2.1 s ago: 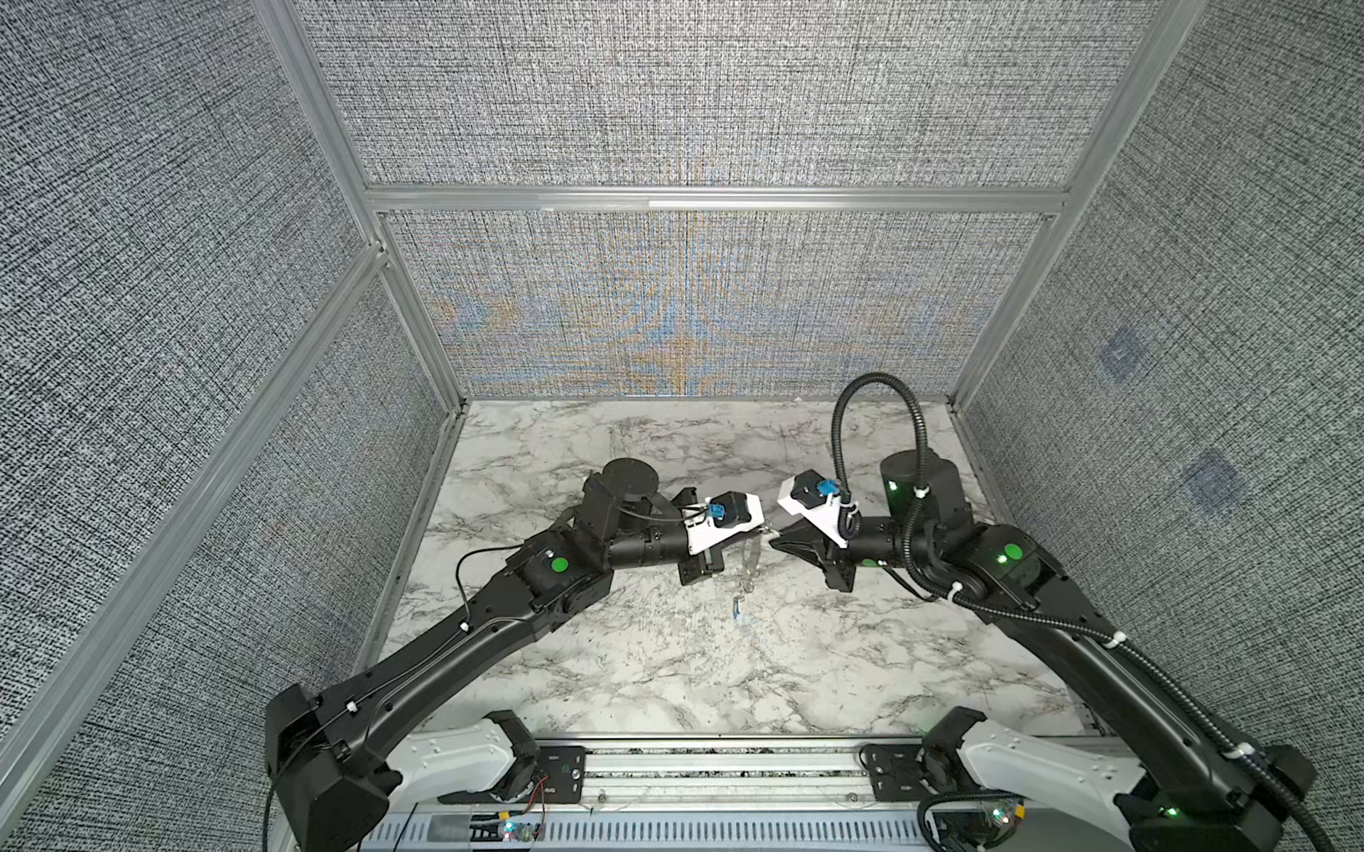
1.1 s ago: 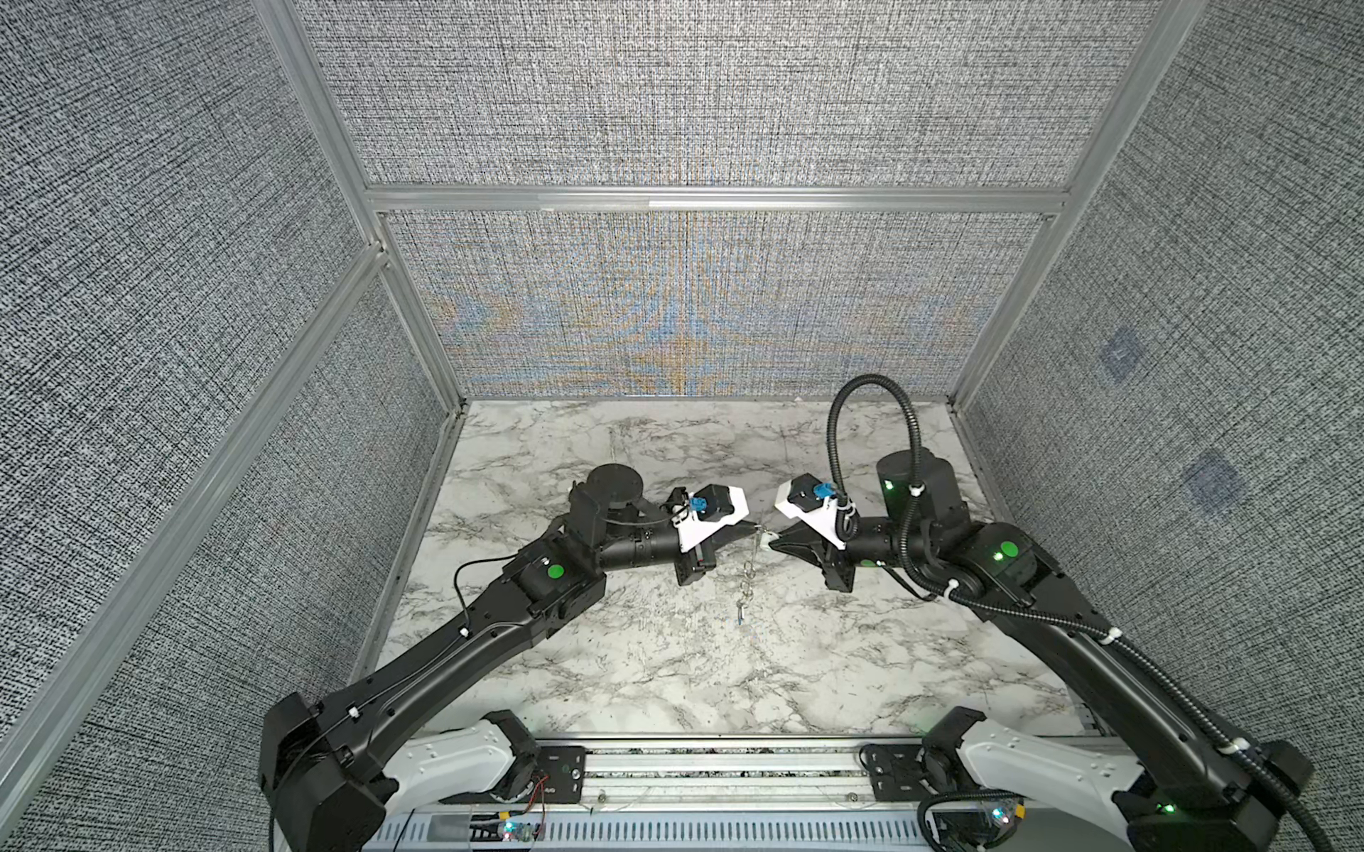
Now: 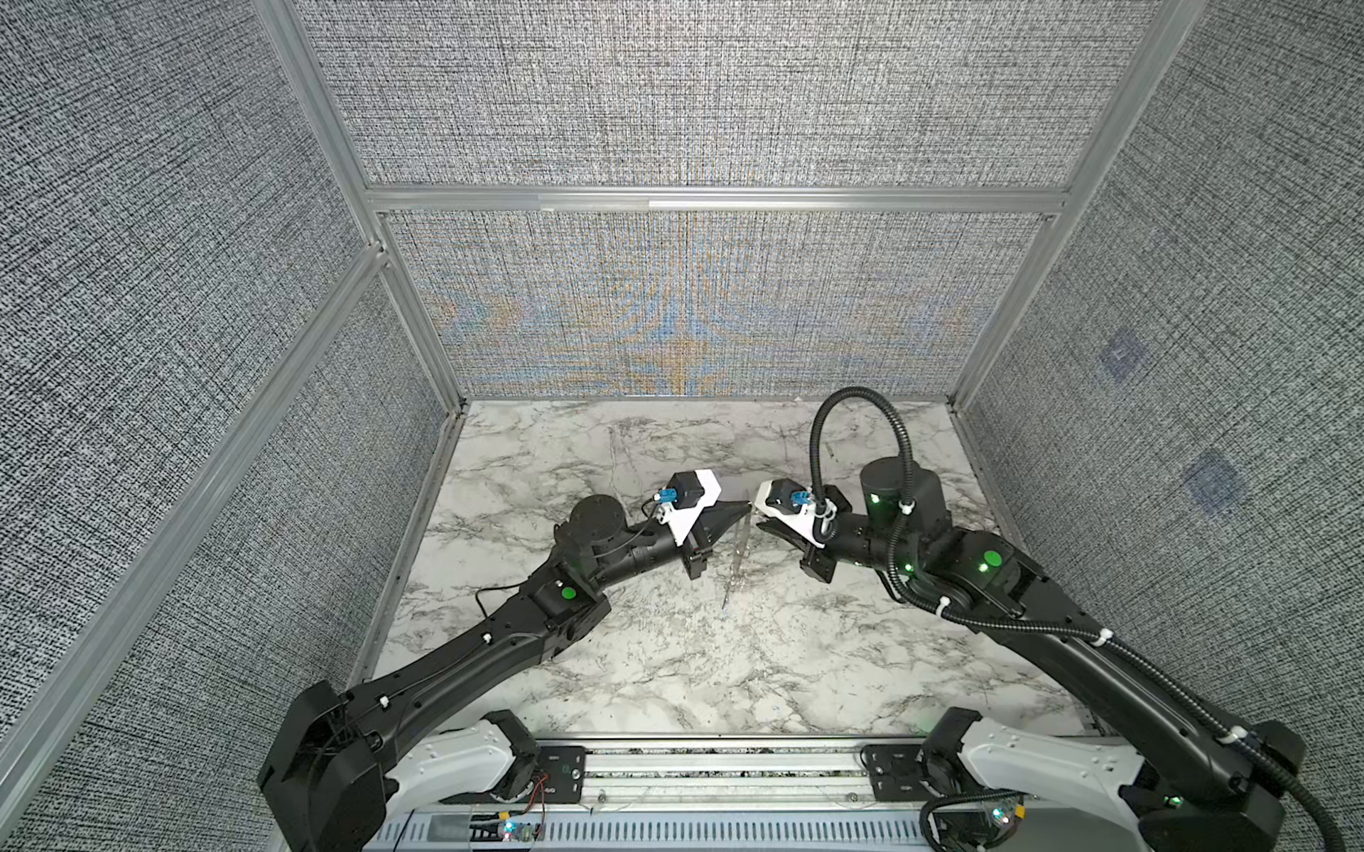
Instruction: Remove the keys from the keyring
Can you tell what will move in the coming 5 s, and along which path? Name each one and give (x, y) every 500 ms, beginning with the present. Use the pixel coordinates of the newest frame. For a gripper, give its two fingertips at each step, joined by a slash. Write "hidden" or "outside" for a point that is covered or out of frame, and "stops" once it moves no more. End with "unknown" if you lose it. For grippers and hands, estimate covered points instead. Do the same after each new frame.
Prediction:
key with blue tag: (725, 596) (750, 601) (758, 596) (752, 591) (745, 588) (747, 589) (741, 595) (737, 602) (746, 600) (752, 614) (749, 617)
robot's right gripper: (759, 522)/(760, 521) (770, 532)/(774, 517) (769, 530)/(778, 504) (772, 513)/(778, 500) (772, 509)/(775, 501) (771, 508)/(771, 507) (764, 518)/(764, 518) (760, 524)/(760, 523) (781, 530)/(787, 508) (771, 524)/(775, 504) (762, 526)/(765, 513)

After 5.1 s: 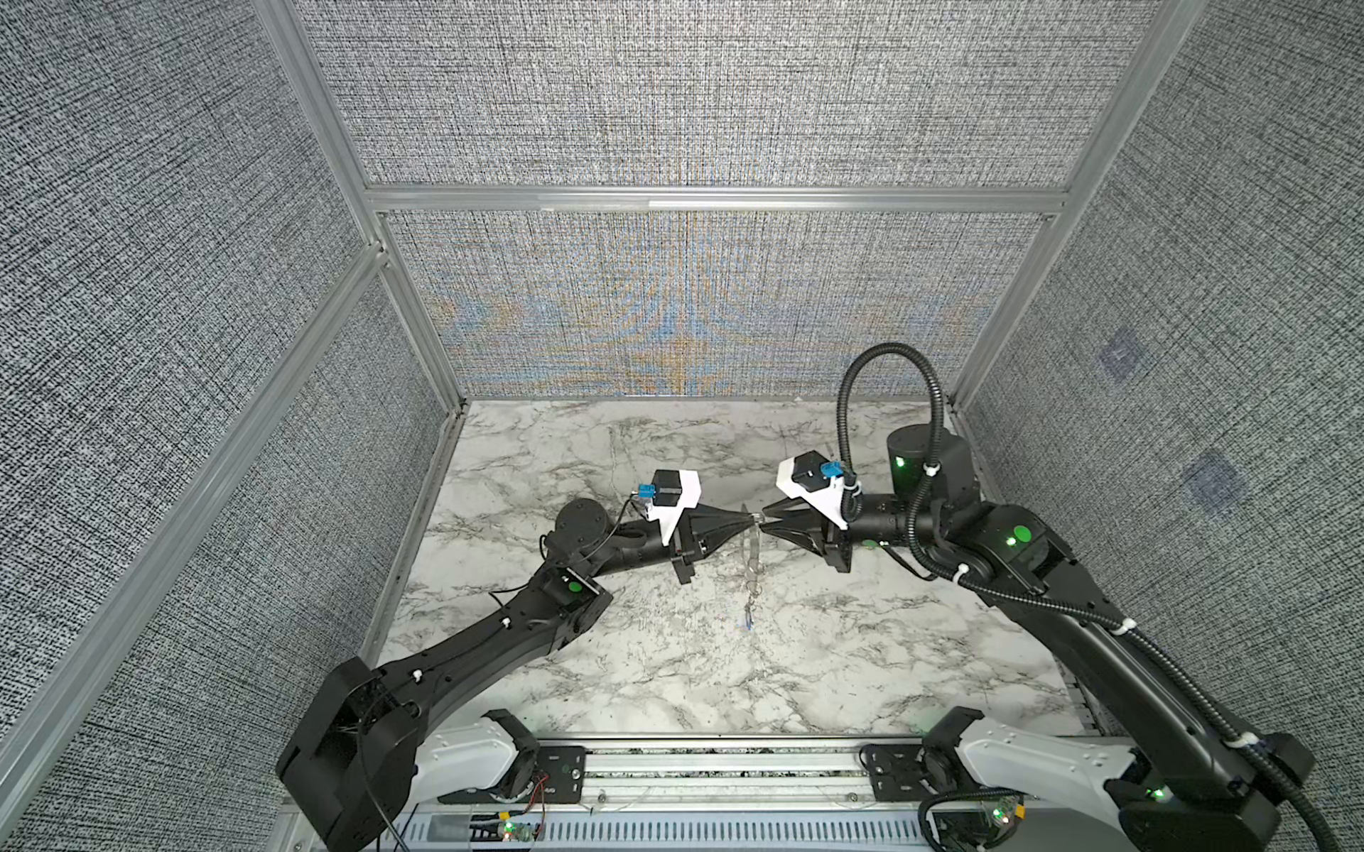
key with blue tag: (748, 618) (733, 601) (739, 593) (746, 598) (754, 611) (742, 599) (748, 599) (750, 601) (756, 604) (762, 598) (753, 586)
robot's left gripper: (752, 518)/(752, 518) (751, 518)/(751, 518) (742, 489)/(750, 511) (750, 491)/(757, 515) (771, 508)/(772, 527) (773, 507)/(774, 522) (775, 516)/(775, 521) (773, 518)/(773, 519) (765, 514)/(765, 514) stops
robot's right gripper: (761, 526)/(764, 512) (761, 520)/(761, 519) (767, 517)/(767, 517) (776, 523)/(776, 523) (779, 529)/(779, 529) (781, 530)/(781, 529) (781, 528)/(782, 527) (783, 526)/(784, 525) (792, 533)/(800, 513) (795, 526)/(803, 506) (790, 522)/(799, 500)

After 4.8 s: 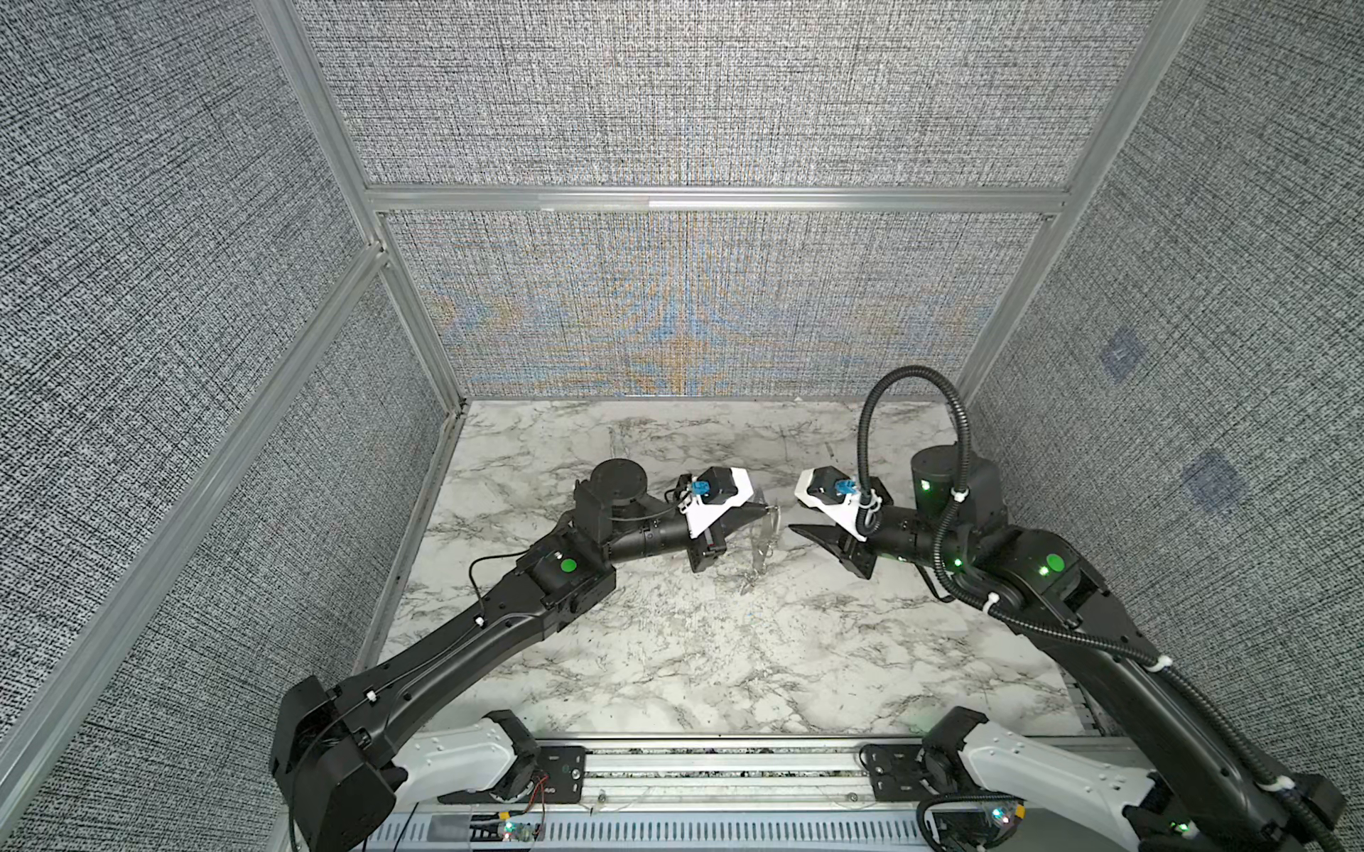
key with blue tag: (757, 584) (747, 590) (751, 600) (755, 603) (757, 612) (757, 618) (759, 605) (754, 605) (752, 613) (760, 607) (771, 600)
robot's right gripper: (791, 525)/(799, 503) (787, 518)/(793, 497) (781, 523)/(783, 510) (781, 519)/(781, 517) (783, 524)/(783, 523) (784, 529)/(784, 529) (784, 530)/(784, 529) (786, 530)/(786, 529) (786, 531)/(786, 530) (791, 532)/(795, 516) (801, 546)/(810, 525)

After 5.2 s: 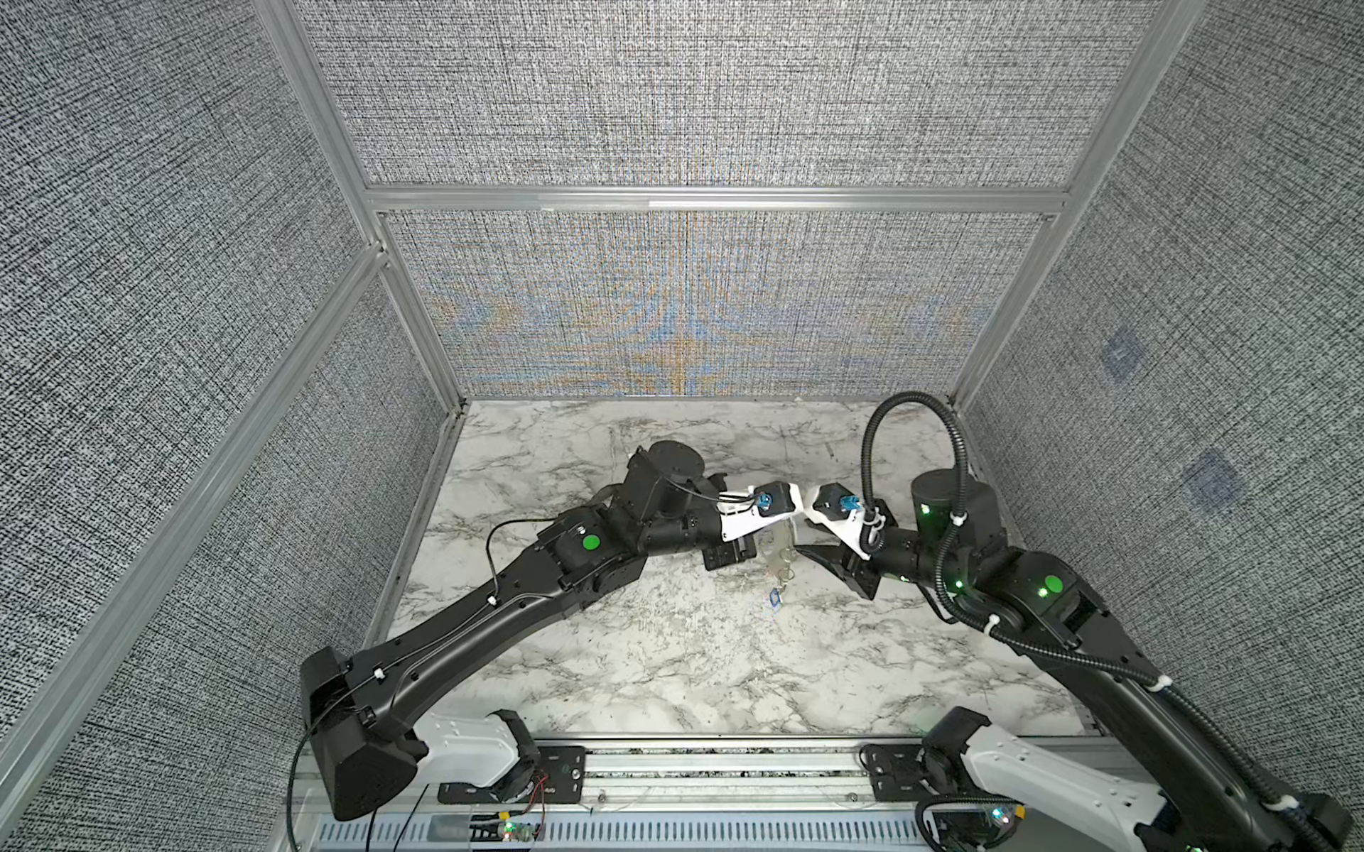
flat metal keyring plate: (780, 547) (778, 547) (774, 550) (775, 545) (776, 543) (777, 541) (772, 538) (767, 532) (763, 523) (753, 526) (735, 549)
key with blue tag: (776, 596) (776, 599) (761, 601) (750, 600) (760, 598) (768, 594) (763, 587) (761, 575) (761, 562) (752, 567) (728, 600)
robot's left gripper: (779, 516)/(779, 516) (782, 515)/(782, 515) (783, 514)/(783, 514) (783, 511)/(783, 511) (783, 509)/(783, 509) (777, 501)/(777, 501) (774, 495)/(774, 495) (775, 494)/(775, 494) (768, 488)/(768, 488) (748, 489)/(748, 489) (727, 530)/(727, 530)
robot's right gripper: (796, 546)/(806, 523) (795, 531)/(807, 508) (801, 534)/(814, 511) (786, 528)/(800, 503) (787, 511)/(796, 498) (792, 506)/(793, 505) (787, 505)/(787, 504) (777, 503)/(777, 502) (772, 511)/(772, 511) (792, 509)/(792, 509) (787, 562)/(787, 561)

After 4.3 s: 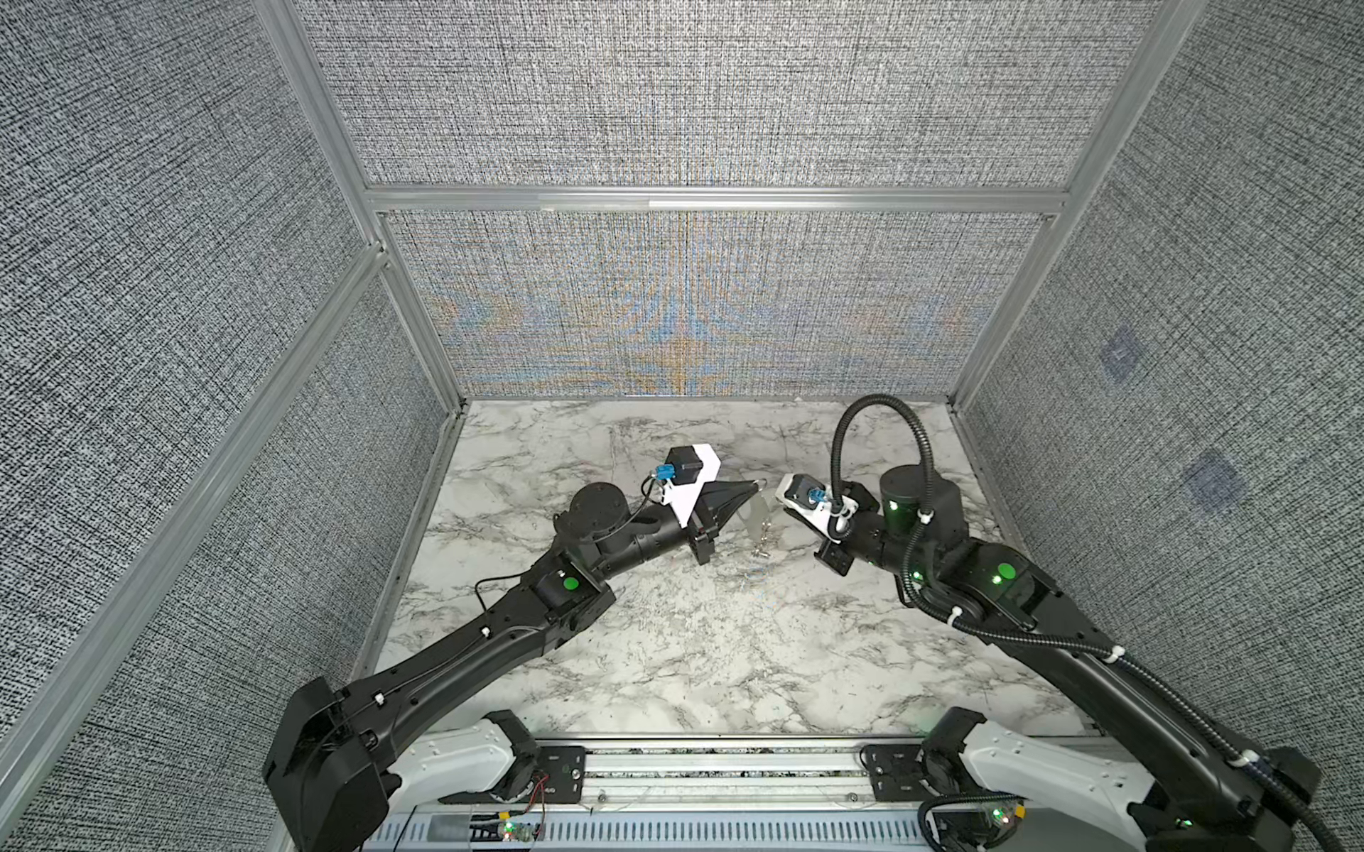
flat metal keyring plate: (761, 518) (742, 540) (724, 562) (703, 557) (674, 554) (649, 554) (624, 535) (614, 545) stops
key with blue tag: (761, 554) (738, 587) (714, 620) (713, 603) (701, 592) (693, 592) (674, 577) stops
robot's left gripper: (755, 485)/(755, 485) (733, 517)/(733, 517) (726, 533)/(726, 533) (703, 525)/(703, 525) (667, 524)/(667, 524) (631, 530)/(631, 530) (603, 504)/(603, 504) (588, 510)/(588, 510) (580, 513)/(589, 512) (579, 507)/(596, 505) (582, 519)/(599, 516)
robot's right gripper: (787, 507)/(787, 507) (787, 541)/(787, 541) (797, 577)/(797, 576) (793, 578)/(807, 565) (773, 571)/(787, 554) (760, 571)/(773, 553) (757, 575)/(770, 557) (741, 566)/(753, 547) (714, 565)/(723, 546) (679, 569)/(685, 549) (666, 580)/(671, 561)

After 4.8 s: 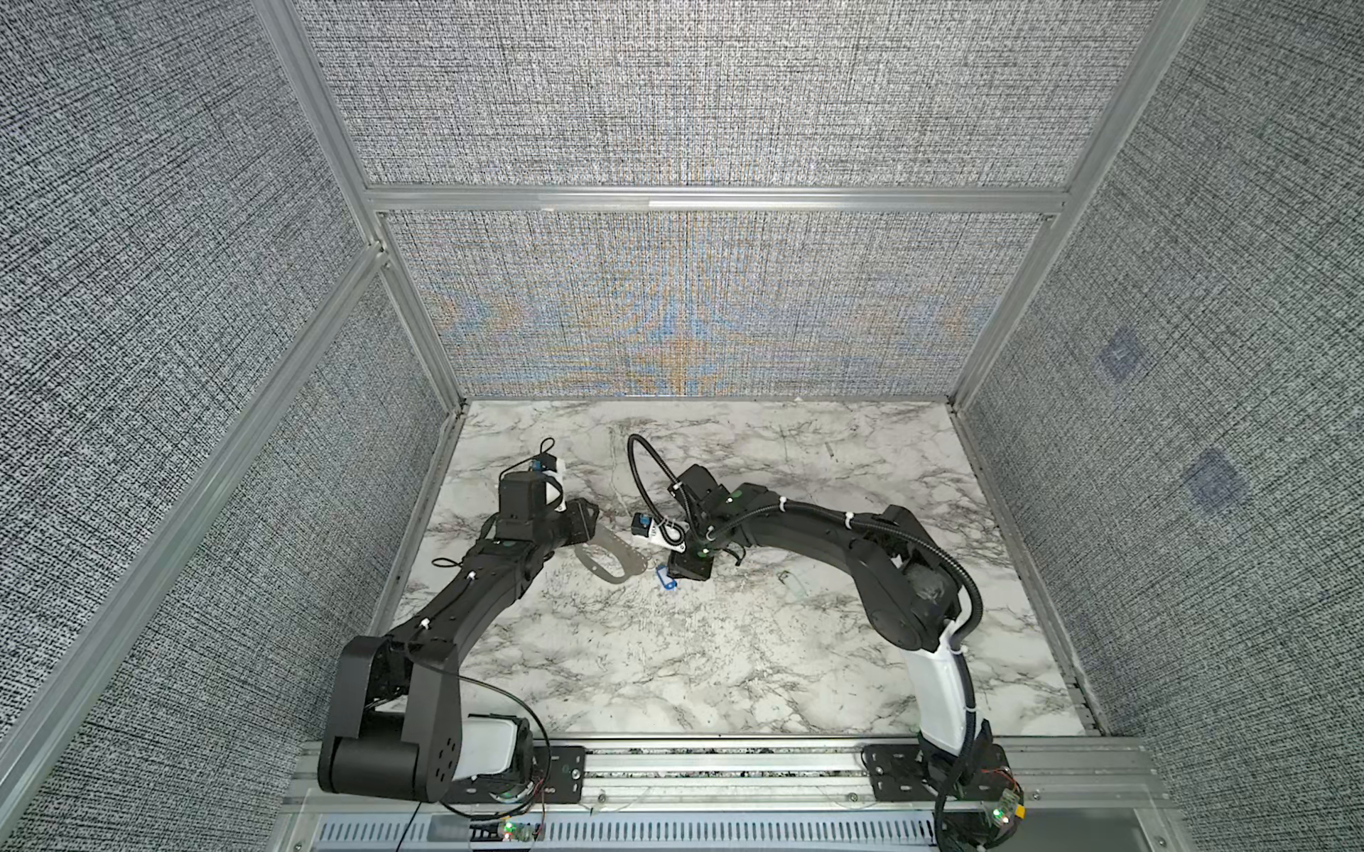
robot's right gripper: (670, 575)/(675, 556) (664, 581)/(668, 564) (689, 591)/(691, 578) (662, 579)/(667, 560) (665, 588)/(668, 576) (685, 594)/(688, 580) (659, 571)/(666, 559) (656, 571)/(663, 565) (657, 575)/(663, 570) stops

